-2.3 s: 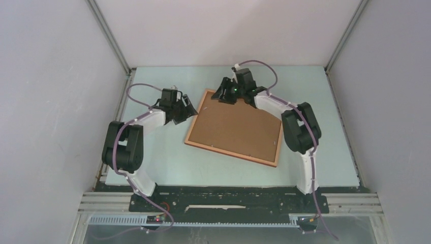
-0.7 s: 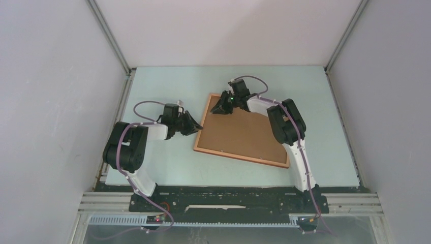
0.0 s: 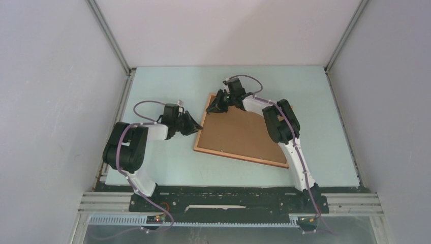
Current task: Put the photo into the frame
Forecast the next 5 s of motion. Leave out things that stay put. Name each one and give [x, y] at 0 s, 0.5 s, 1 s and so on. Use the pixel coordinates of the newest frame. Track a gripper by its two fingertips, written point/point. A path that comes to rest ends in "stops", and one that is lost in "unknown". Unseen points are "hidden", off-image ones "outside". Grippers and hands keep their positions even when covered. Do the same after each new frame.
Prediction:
wooden picture frame with sunset photo: [246, 129] [246, 129] [246, 129] [244, 129] [227, 123] [218, 119] stops
robot's left gripper: [200, 129]/[202, 128] [196, 132]/[207, 127] [206, 142]/[217, 139] [223, 164]/[235, 160] [208, 147]/[218, 138] [188, 142]/[198, 134] [232, 134]/[236, 134] [240, 141]/[241, 141] [240, 145]/[240, 145] [244, 144]/[244, 144] [245, 142]/[246, 142]
robot's right gripper: [207, 110]/[208, 111] [237, 95]/[245, 99] [288, 133]/[297, 141] [279, 142]/[287, 150] [244, 151]/[252, 156] [239, 131]/[246, 136] [250, 132]/[256, 136] [250, 135]/[254, 139] stops

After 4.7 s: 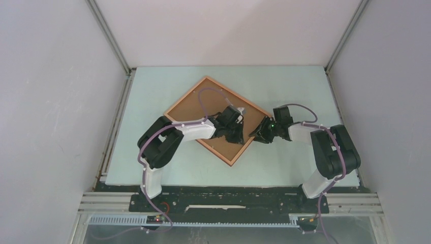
robot's left gripper: [244, 144]/[244, 144] [241, 139]/[244, 139] [223, 131]/[231, 133] [196, 126]/[209, 126] [165, 125]/[176, 123] [164, 127]/[176, 125] [164, 127]/[176, 125] [153, 131]/[165, 126] [177, 125]/[190, 114] [187, 121]/[194, 109] [195, 126]/[201, 116]
robot's right gripper: [249, 136]/[253, 139] [248, 136]/[252, 140] [247, 134]/[254, 138] [236, 137]/[249, 136] [211, 157]/[221, 150] [215, 154]/[221, 149] [216, 154]/[218, 152] [210, 140]/[210, 140] [210, 133]/[210, 133] stops

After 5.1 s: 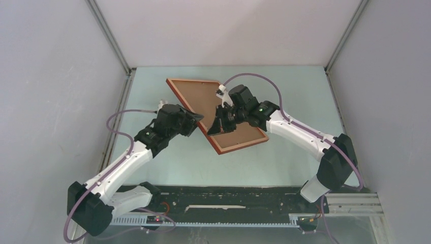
wooden picture frame with sunset photo: [217, 114] [215, 115] [212, 117] [211, 117] [211, 117] [208, 116] [201, 98] [213, 98] [189, 104] [175, 108] [166, 110]
robot's left gripper: [198, 124]/[202, 116] [202, 120]/[204, 118] [197, 121]/[198, 119] [196, 122]/[197, 120] [194, 123]/[196, 121] [194, 122]/[195, 120] [157, 105]/[169, 94] [143, 112]/[156, 101] [142, 116]/[155, 107] [140, 119]/[153, 110] [139, 120]/[152, 111]
robot's right gripper: [209, 134]/[209, 134] [210, 135]/[212, 135] [228, 151]/[241, 134] [216, 158]/[224, 142] [206, 152]/[213, 144] [209, 150]/[211, 147] [205, 126]/[209, 123] [241, 111]/[244, 112] [217, 123]/[219, 124] [189, 126]/[191, 127] [187, 129]/[189, 131]

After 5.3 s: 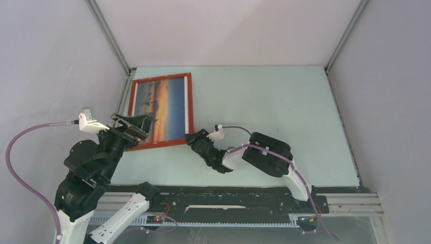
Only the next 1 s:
robot's left gripper: [139, 120]/[152, 112] [135, 120]/[148, 110] [129, 114]/[143, 108]
robot's right gripper: [186, 135]/[192, 139] [193, 134]/[207, 142] [248, 117]/[267, 117]

